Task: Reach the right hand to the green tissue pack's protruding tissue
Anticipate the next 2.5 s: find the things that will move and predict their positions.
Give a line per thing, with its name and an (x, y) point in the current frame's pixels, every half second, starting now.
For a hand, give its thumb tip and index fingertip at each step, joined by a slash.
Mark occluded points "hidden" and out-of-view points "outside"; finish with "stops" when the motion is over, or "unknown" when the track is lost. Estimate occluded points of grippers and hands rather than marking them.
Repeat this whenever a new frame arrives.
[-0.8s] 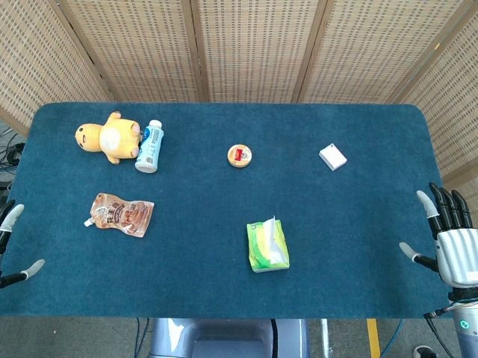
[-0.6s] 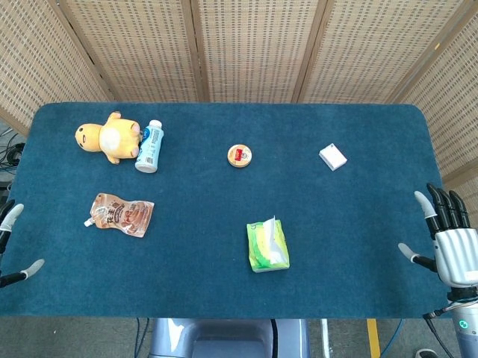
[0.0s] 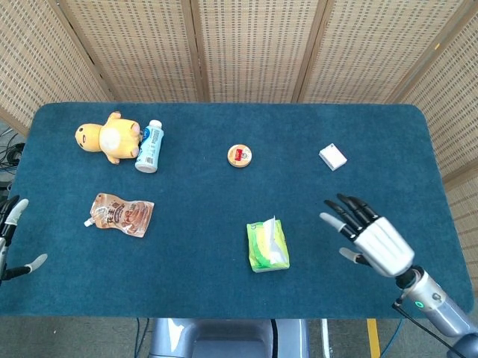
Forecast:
white tissue: (274, 241) (274, 241) (274, 241) (274, 241) (282, 201) (290, 162)
left robot hand: (46, 256)/(27, 201) (44, 253)/(24, 198) (43, 252)/(23, 196) (43, 252)/(21, 196) stops
right robot hand: (341, 251)/(321, 216) (290, 248)/(274, 230) (272, 246)/(260, 242) (268, 244)/(257, 243) (285, 193)/(280, 188) (302, 143)/(303, 133)

